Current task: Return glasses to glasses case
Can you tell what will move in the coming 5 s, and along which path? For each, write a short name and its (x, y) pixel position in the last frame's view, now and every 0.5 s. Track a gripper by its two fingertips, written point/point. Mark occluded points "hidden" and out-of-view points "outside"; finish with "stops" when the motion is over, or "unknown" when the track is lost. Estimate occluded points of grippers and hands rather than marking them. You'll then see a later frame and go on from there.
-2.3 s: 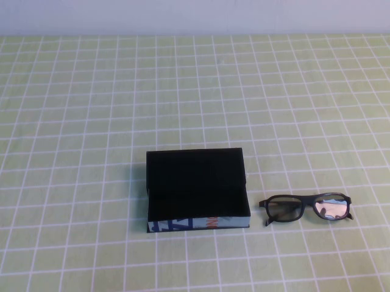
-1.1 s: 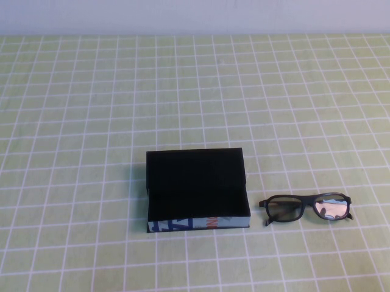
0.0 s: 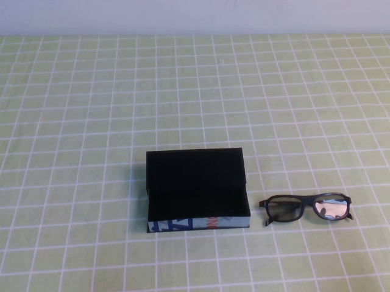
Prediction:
robot's right gripper: outside outside outside outside outside outside outside outside (338, 153)/(338, 153) (313, 205)/(319, 188) (317, 195)/(319, 169)

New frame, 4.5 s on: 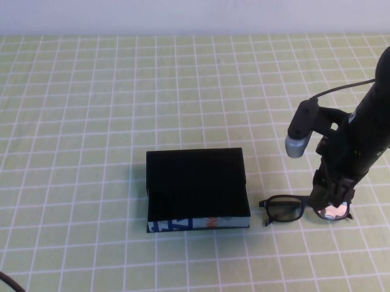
black-framed glasses: (306, 208) (305, 208) (305, 208) (305, 208) (310, 200) (311, 193) (290, 172) (237, 171) (195, 190) (196, 197) (197, 203)
robot's right gripper: (313, 205)/(319, 188) (317, 195)/(319, 169) (316, 199)/(318, 172) (311, 206)/(312, 183) (307, 208)/(309, 192) (308, 197)/(309, 193) (297, 174)/(297, 170) (225, 177)/(225, 173) (191, 194)/(191, 190) (197, 200)/(196, 196) (192, 196)/(193, 188)

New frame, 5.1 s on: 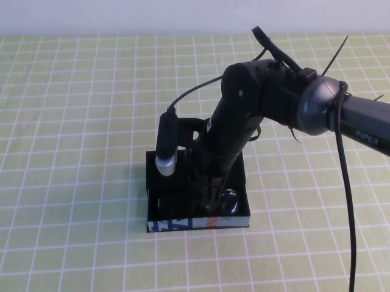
black and blue glasses case: (197, 190) (197, 190) (197, 190) (197, 186) (198, 183) (198, 188) (195, 202) stops
robot's left gripper: outside (77, 227)/(77, 227) (142, 227)/(142, 227) (164, 227)/(164, 227) (162, 225)/(162, 225) (162, 225)/(162, 225) (169, 221)/(169, 221) (127, 202)/(127, 202) (78, 237)/(78, 237) (8, 145)/(8, 145) outside
robot's right gripper: (192, 193)/(193, 187) (209, 131)/(209, 131) (237, 109)/(237, 109) (229, 135)/(229, 135) (224, 146)/(224, 146) (205, 155)/(205, 155) (189, 174)/(189, 174) (195, 198)/(195, 198) (223, 155)/(223, 155) (368, 83)/(368, 83) outside

